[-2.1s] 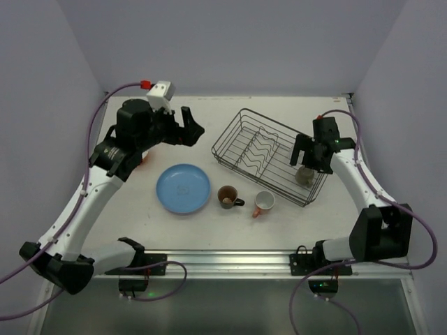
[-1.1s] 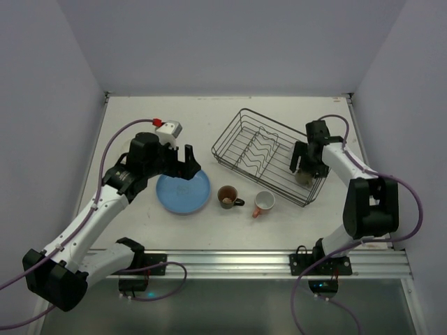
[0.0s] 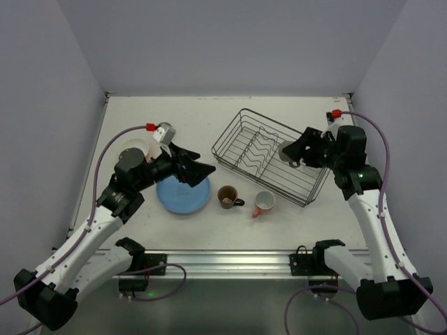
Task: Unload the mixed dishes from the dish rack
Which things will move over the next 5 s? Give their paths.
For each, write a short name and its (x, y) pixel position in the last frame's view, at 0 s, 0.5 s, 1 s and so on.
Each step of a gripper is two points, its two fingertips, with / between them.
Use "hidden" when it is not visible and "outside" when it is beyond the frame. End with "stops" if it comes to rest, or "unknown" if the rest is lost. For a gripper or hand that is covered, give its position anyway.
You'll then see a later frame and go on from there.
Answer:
olive green mug: (288, 153) (271, 164) (274, 174) (276, 168) (261, 149) (209, 104) (189, 119) (186, 130) stops
robot's left gripper: (200, 155)/(214, 167) (245, 168)/(244, 196) (268, 173)/(266, 191) (275, 180)/(275, 180) (268, 163)/(268, 163) (212, 101)/(212, 101) (195, 120)/(195, 120) (192, 132)/(192, 132) (192, 132)/(195, 132) (190, 122)/(210, 122) (194, 118)/(218, 123)
robot's right gripper: (285, 150)/(299, 153) (272, 163)/(271, 162) (275, 175)/(272, 170) (276, 176)/(274, 167) (276, 167)/(281, 159) (286, 162)/(301, 158) (288, 171)/(305, 166) (287, 174)/(305, 169) (285, 176)/(302, 172) (282, 165)/(301, 167) (293, 148)/(316, 156)

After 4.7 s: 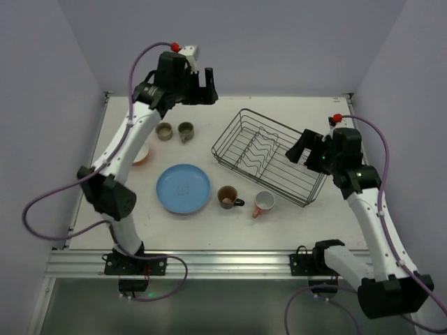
clear drinking glass: hidden hidden (297, 151) (296, 150) (288, 147) (270, 149) (260, 160) (255, 152) (249, 141) hidden hidden
robot's left gripper: (194, 98)/(218, 98) (183, 146)/(207, 151) (166, 165)/(191, 171) (168, 169)/(192, 176) (186, 164)/(206, 171) (231, 168)/(234, 188) (256, 166)/(254, 184) (257, 172)/(257, 172) (229, 136)/(229, 136) (161, 148)/(161, 148) (129, 182)/(130, 182)
robot's right gripper: (287, 153)/(310, 161) (292, 141)/(315, 149) (289, 144)/(309, 150) (291, 147)/(303, 150) (294, 136)/(306, 140) (270, 148)/(275, 149) (263, 159)/(264, 158) (263, 162)/(263, 159) (275, 148)/(291, 148) (281, 156)/(301, 156) (282, 161)/(303, 159)

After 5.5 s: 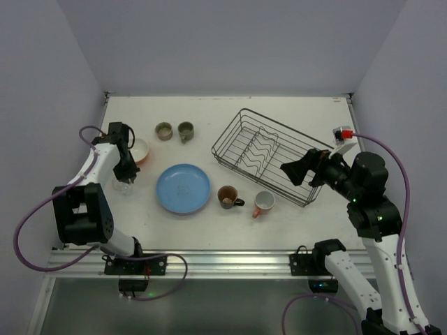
clear drinking glass: hidden hidden hidden hidden (316, 160) (316, 160) (315, 160) (313, 160) (302, 154) (281, 148) (262, 160)
robot's left gripper: (131, 182)/(131, 182) (136, 183)/(137, 182) (124, 173)/(144, 165) (121, 149)/(148, 147) (135, 154)/(162, 156) (127, 153)/(157, 154) (127, 153)/(158, 154) (128, 153)/(158, 154) (132, 152)/(162, 154) (188, 152)/(204, 164) (231, 156)/(237, 173)
robot's right gripper: (283, 165)/(304, 161) (283, 165)/(304, 161) (282, 164)/(304, 161) (291, 157)/(316, 162) (300, 155)/(326, 158) (306, 154)/(330, 155) (305, 155)/(325, 157) (307, 157)/(320, 159) (307, 150)/(320, 152) (280, 142)/(288, 143) (269, 158)/(268, 158)

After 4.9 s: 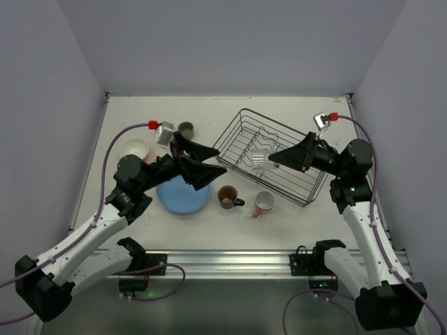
clear drinking glass: (264, 159) (256, 165) (256, 161) (211, 148) hidden (156, 213) (152, 216) (149, 219) stops
robot's left gripper: (219, 151)/(226, 168) (246, 162)/(249, 176) (252, 165)/(252, 165) (218, 148)/(218, 148) (157, 177)/(157, 177) (162, 209)/(162, 209) (162, 214)/(162, 214) (155, 215)/(156, 215) (151, 215)/(161, 212) (136, 191)/(163, 181) (98, 167)/(130, 157)
robot's right gripper: (270, 156)/(270, 157) (266, 161)/(263, 160) (262, 162)/(259, 159) (267, 143)/(276, 142) (274, 155)/(290, 152) (271, 166)/(288, 160) (271, 171)/(288, 163) (271, 173)/(287, 164) (272, 175)/(288, 165) (278, 167)/(298, 161) (316, 157)/(344, 160)

